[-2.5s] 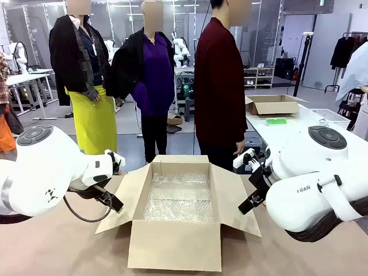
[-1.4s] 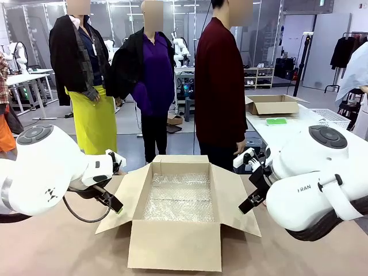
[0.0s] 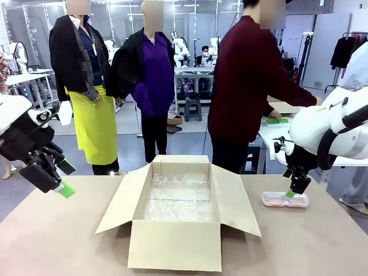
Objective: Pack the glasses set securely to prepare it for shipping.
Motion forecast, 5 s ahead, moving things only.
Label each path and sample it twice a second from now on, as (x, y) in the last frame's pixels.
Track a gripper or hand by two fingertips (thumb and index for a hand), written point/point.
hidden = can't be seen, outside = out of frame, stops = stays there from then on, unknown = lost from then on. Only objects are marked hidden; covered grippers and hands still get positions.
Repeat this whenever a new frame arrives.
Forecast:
pink glasses case with clear lid: (285, 200) (285, 200) (285, 200) (285, 200) (285, 200) (285, 200) (285, 200) (284, 193) (283, 177) (268, 165) (218, 164)
green glasses case with clear lid: hidden hidden hidden (271, 107) (268, 104) (267, 101) (269, 98) (266, 100) (267, 100) hidden (267, 107)
hand on the right: (321, 105)/(325, 106) outside outside (279, 102)/(282, 104) (272, 95)/(273, 100) (272, 91)/(273, 97) (271, 94)/(274, 102) (268, 95)/(270, 104) (271, 95)/(271, 104) outside (274, 103)/(276, 107)
hand on the left: (275, 118)/(281, 121) (276, 110)/(281, 109) (270, 109)/(276, 109) (262, 108)/(267, 111) (258, 105)/(264, 108) (259, 101)/(265, 103) (264, 93)/(270, 94) (259, 100)/(263, 104) (258, 104)/(262, 108) outside outside
robot's right gripper: (286, 178)/(287, 196) (286, 180)/(290, 197) (285, 186)/(291, 200) (282, 190)/(286, 204) (282, 193)/(286, 207) (282, 199)/(286, 210) (283, 201)/(285, 208) (282, 197)/(285, 206) (281, 179)/(284, 188) (266, 166)/(270, 175) (219, 165)/(220, 173)

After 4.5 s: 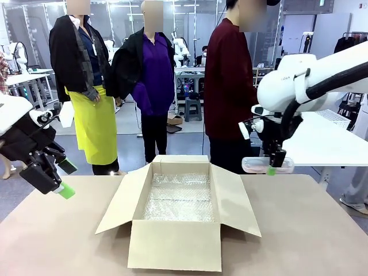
pink glasses case with clear lid: (268, 165) (218, 164) (195, 169) (184, 180) (183, 187) stops
green glasses case with clear lid: hidden (267, 107) hidden hidden (277, 155) (282, 184) (283, 195) stops
hand on the right: outside (274, 103)/(276, 107) outside outside (266, 155)/(270, 162) (276, 182)/(282, 191) (272, 183)/(278, 192) (258, 168)/(263, 174) (245, 153)/(249, 157) (244, 144)/(248, 146) (245, 143)/(250, 145)
robot's right gripper: (266, 166)/(270, 175) (219, 165)/(220, 173) (188, 169)/(188, 177) (186, 178)/(185, 185) (184, 185)/(183, 196) (184, 181)/(182, 192) (184, 181)/(182, 192) (184, 181)/(183, 192) (184, 181)/(183, 192) (184, 172)/(181, 183) (196, 154)/(188, 166)

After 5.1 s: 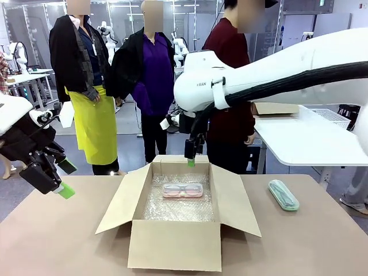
bubble wrap sheet: (290, 124) (290, 124) (290, 124) (289, 125) (285, 125) (279, 119) (295, 125) (299, 130) (295, 131) (290, 131) (288, 128)
hand on the right: (244, 143)/(249, 145) (270, 145)/(274, 149) (296, 146)/(299, 153) (287, 146)/(292, 151) (275, 138)/(280, 140) (285, 115)/(289, 118) (310, 134)/(315, 137) (316, 144)/(320, 148) outside (286, 140)/(289, 144) (281, 144)/(284, 148)
hand on the left: outside outside outside outside (266, 117)/(270, 119) (272, 99)/(276, 99) (299, 115)/(305, 117) (300, 121)/(309, 121) outside (281, 126)/(286, 129) outside
robot's right gripper: (200, 154)/(191, 166) (245, 155)/(230, 162) (296, 166)/(274, 168) (331, 182)/(302, 180) (334, 185)/(305, 183) (335, 185)/(305, 183) (334, 185)/(305, 182) (321, 177)/(295, 175) (307, 177)/(282, 176) (303, 179)/(279, 178) (296, 189)/(272, 188)

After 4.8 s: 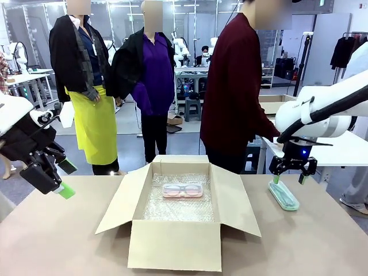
green glasses case with clear lid: (283, 195) (283, 195) (283, 195) (283, 195) (284, 195) (285, 193) (290, 182) (297, 163) (296, 161) (282, 156) (249, 162)
brown cardboard box: (274, 105) (274, 105) (274, 105) (274, 104) (274, 102) (277, 109) (281, 117) (283, 118) stops
bubble wrap sheet: (289, 131) (286, 125) (291, 116) (297, 102) (305, 87) (304, 78) (294, 77) (283, 80) (278, 87) (282, 107) (283, 110)
hand on the right: (281, 144)/(284, 148) outside (301, 92)/(304, 97) (302, 81)/(305, 85) (305, 62)/(310, 65) (301, 50)/(307, 54) (293, 48)/(299, 52) (287, 53)/(293, 56) (282, 57)/(287, 60) outside outside
hand on the left: outside (274, 106)/(279, 108) (270, 107)/(274, 108) outside outside outside (261, 109)/(265, 107) (266, 104)/(270, 107) (267, 98)/(275, 98) outside outside
robot's right gripper: (300, 184)/(276, 183) (293, 195)/(270, 194) (293, 197)/(270, 196) (292, 198)/(269, 197) (288, 200)/(273, 199) (289, 199)/(274, 198) (293, 187)/(277, 187) (303, 167)/(285, 167) (303, 168)/(286, 168) (285, 155)/(274, 160) (250, 164)/(248, 172)

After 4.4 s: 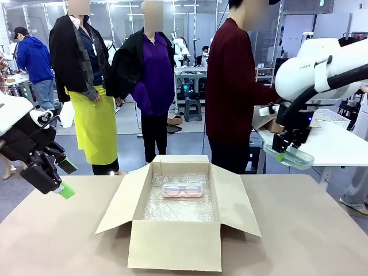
green glasses case with clear lid: (289, 155) (256, 161) (223, 167) (195, 174) (184, 186) (178, 197) (180, 204) (181, 211) stops
bubble wrap sheet: (282, 106) (283, 109) (284, 112) (285, 114) hidden hidden hidden hidden hidden hidden hidden
robot's right gripper: (291, 157)/(279, 161) (258, 162)/(255, 169) (218, 168)/(217, 177) (190, 173)/(188, 182) (176, 186)/(173, 195) (179, 200)/(176, 209) (181, 199)/(176, 212) (181, 196)/(176, 209) stops

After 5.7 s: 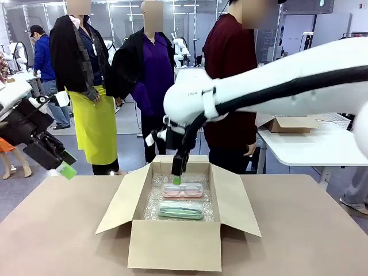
robot's left gripper: (73, 178)/(74, 164) (83, 167)/(81, 168) (92, 167)/(88, 172) (91, 168)/(86, 173) (89, 160)/(86, 171) (96, 171)/(91, 184) (105, 180)/(99, 193) (111, 186)/(105, 201) (118, 187)/(114, 204) (121, 192)/(120, 198) (119, 187)/(118, 194)
robot's right gripper: (182, 174)/(176, 185) (211, 154)/(208, 165) (244, 155)/(244, 169) (240, 154)/(240, 167) (274, 144)/(275, 157) (312, 144)/(313, 158) stops

